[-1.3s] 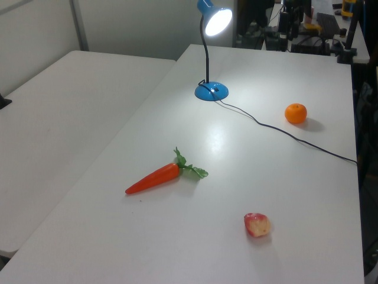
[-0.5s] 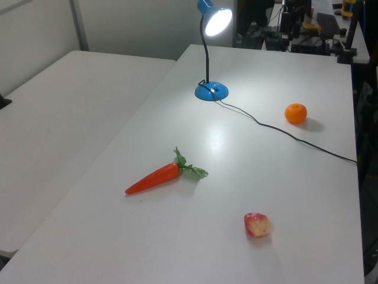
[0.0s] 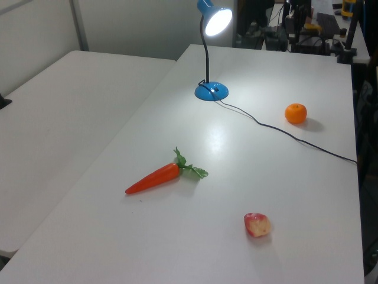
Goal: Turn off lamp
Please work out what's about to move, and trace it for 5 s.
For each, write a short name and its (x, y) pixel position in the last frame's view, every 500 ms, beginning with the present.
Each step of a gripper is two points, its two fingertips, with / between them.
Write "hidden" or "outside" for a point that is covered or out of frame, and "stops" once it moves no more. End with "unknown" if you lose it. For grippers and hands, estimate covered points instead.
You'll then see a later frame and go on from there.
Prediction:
gripper: (295, 42)/(293, 44) (288, 38)/(286, 39) (275, 38)/(273, 39) (260, 46)/(258, 46) (250, 56)/(248, 57) (243, 65)/(240, 66) (236, 68)/(234, 68) (227, 76)/(226, 76) (223, 81)/(222, 81) (218, 85)/(218, 86) (218, 88)/(218, 88)

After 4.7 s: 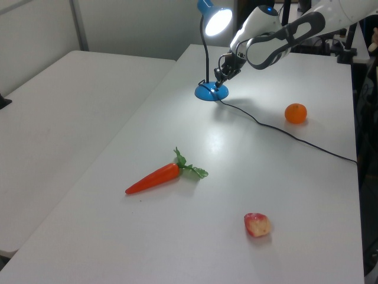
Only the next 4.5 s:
gripper: (218, 86)/(218, 86) (219, 87)/(219, 87) (219, 88)/(219, 88) (219, 90)/(219, 90) (218, 91)/(218, 91) (218, 91)/(218, 91) (227, 87)/(227, 87) (245, 84)/(244, 85) (268, 65)/(261, 71) (293, 43)/(285, 50)

